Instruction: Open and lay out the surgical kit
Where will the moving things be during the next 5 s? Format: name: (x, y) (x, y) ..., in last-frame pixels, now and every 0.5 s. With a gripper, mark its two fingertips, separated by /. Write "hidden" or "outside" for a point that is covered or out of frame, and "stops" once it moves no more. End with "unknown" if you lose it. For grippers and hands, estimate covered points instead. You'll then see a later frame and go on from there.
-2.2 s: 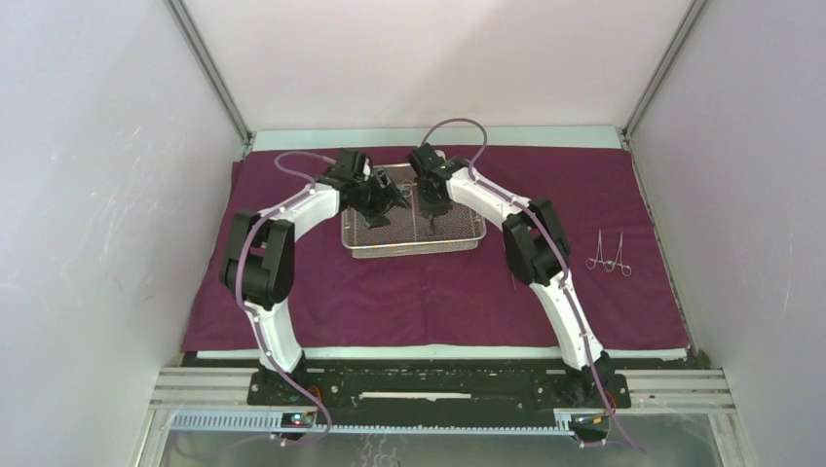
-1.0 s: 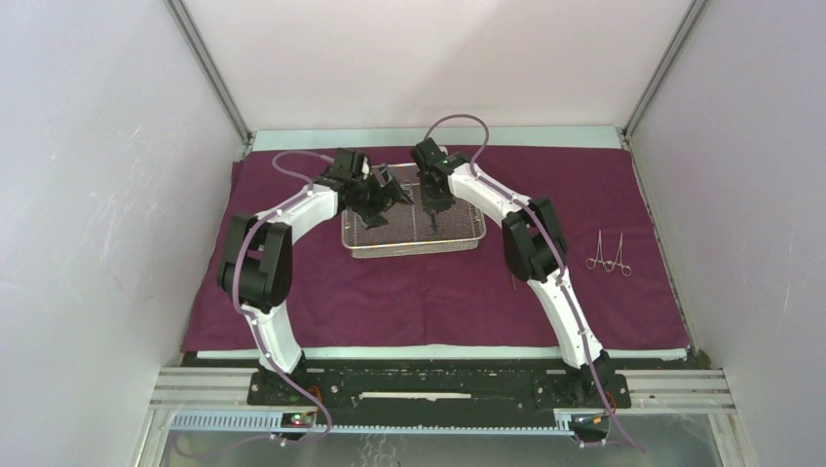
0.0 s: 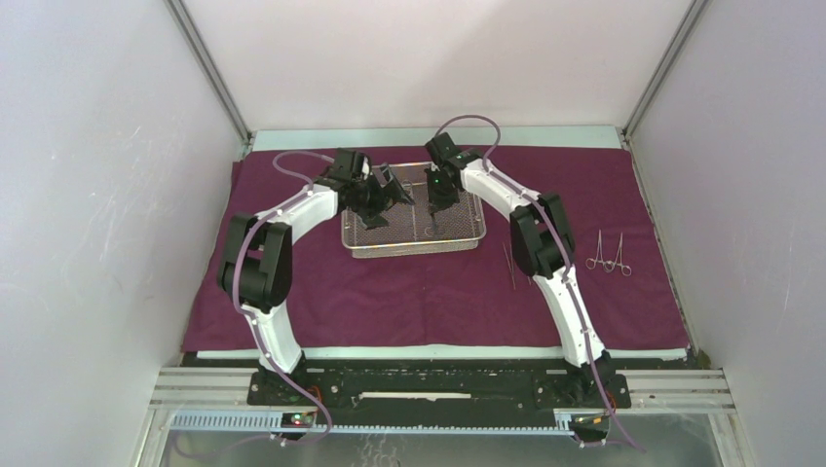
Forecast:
left gripper: (414, 204)/(388, 224) (414, 205)/(389, 226) (424, 210)/(399, 231) (433, 214)/(410, 234) (434, 213)/(414, 234) (432, 214)/(415, 233) (429, 221)/(413, 236) (426, 228)/(411, 240) (426, 231)/(412, 238) (422, 226)/(412, 235) (419, 221)/(413, 231)
right gripper: (430, 213)/(436, 213) (427, 216)/(433, 216) (433, 221)/(440, 224) (435, 228)/(442, 233) (429, 229)/(435, 234) (425, 227)/(431, 232) stops

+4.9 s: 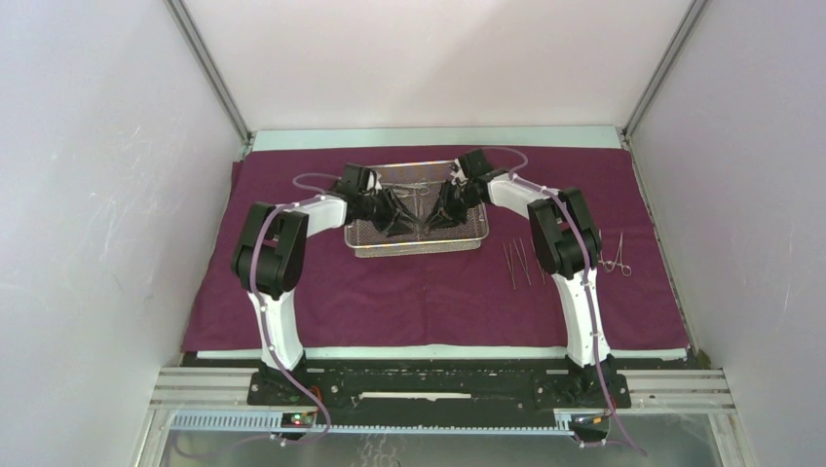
left gripper: (419, 222)/(412, 232) (419, 219)/(414, 228) (419, 216)/(414, 225) (422, 219)/(416, 227) (426, 225)/(419, 230) (418, 215)/(411, 221) (407, 202)/(401, 208) (413, 209)/(407, 215) (419, 209)/(414, 214) (412, 206)/(407, 212) (402, 203)/(397, 208)
right gripper: (425, 224)/(430, 230) (424, 224)/(429, 229) (423, 223)/(429, 228) (421, 219)/(428, 226) (419, 214)/(426, 223) (420, 209)/(428, 218) (422, 204)/(431, 213) (419, 201)/(428, 209) stops

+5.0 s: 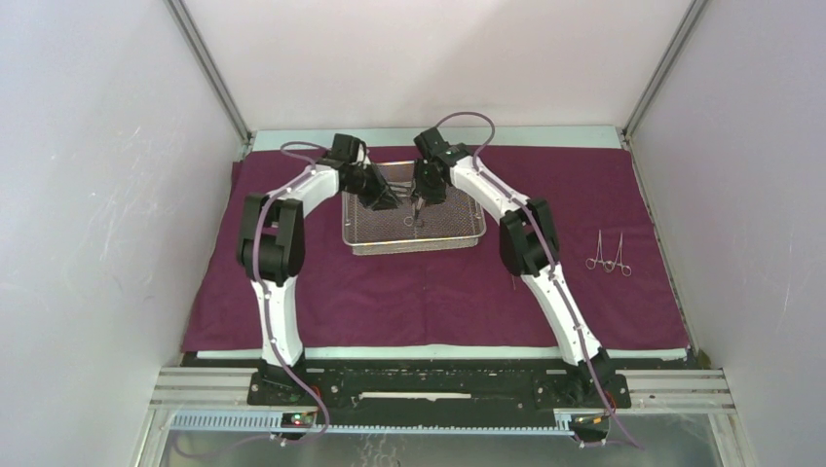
left gripper: (401, 203)/(396, 208) (413, 231)/(408, 237) stops
right gripper: (414, 203)/(423, 206) (413, 206)/(423, 208) (413, 208)/(424, 209) (414, 209)/(424, 211) (414, 211)/(425, 213) (415, 212)/(425, 214) (415, 214)/(425, 216) (415, 215)/(426, 218) stops

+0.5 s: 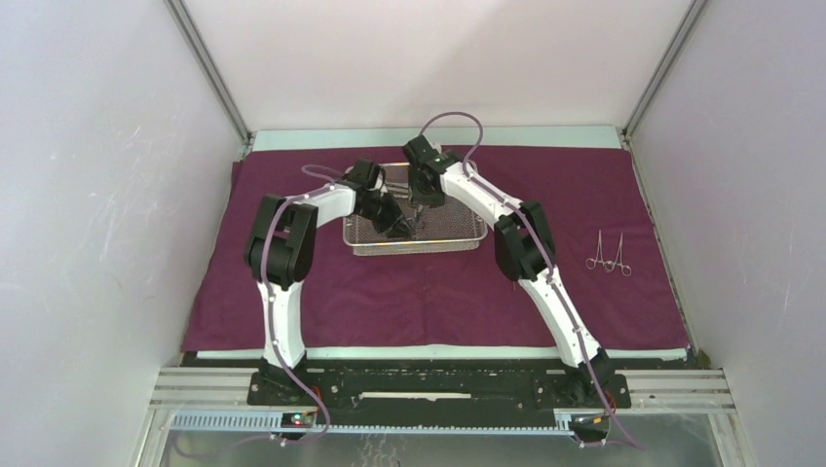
right gripper: (413, 206)/(423, 208) (413, 208)/(424, 209) (414, 209)/(424, 211) (414, 211)/(425, 213) (415, 212)/(425, 214) (415, 214)/(425, 216) (415, 215)/(426, 218) (416, 216)/(426, 219) stops

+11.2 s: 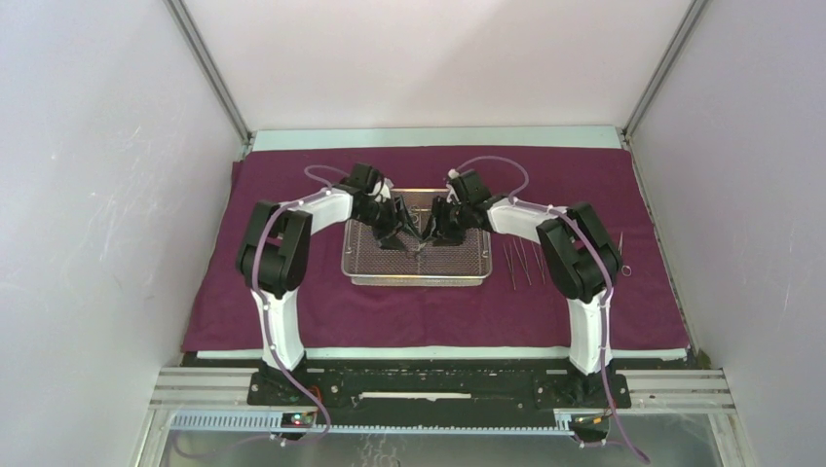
steel ring-handled scissors: (421, 246) (423, 247) (426, 247) (429, 247) (431, 248) (434, 248) (437, 248) stops
left gripper: (421, 237)/(407, 250) (421, 234)/(408, 247) (422, 231)/(410, 245) (423, 228)/(411, 242) (424, 225)/(413, 239) (424, 222)/(414, 236) (425, 219)/(416, 233) (426, 216)/(417, 231) (426, 213)/(419, 228) stops
right gripper: (422, 239)/(432, 245) (424, 239)/(434, 244) (426, 239)/(436, 244) (427, 239)/(438, 243) (429, 239)/(440, 242) (431, 239)/(441, 242) (433, 239)/(443, 241) stops

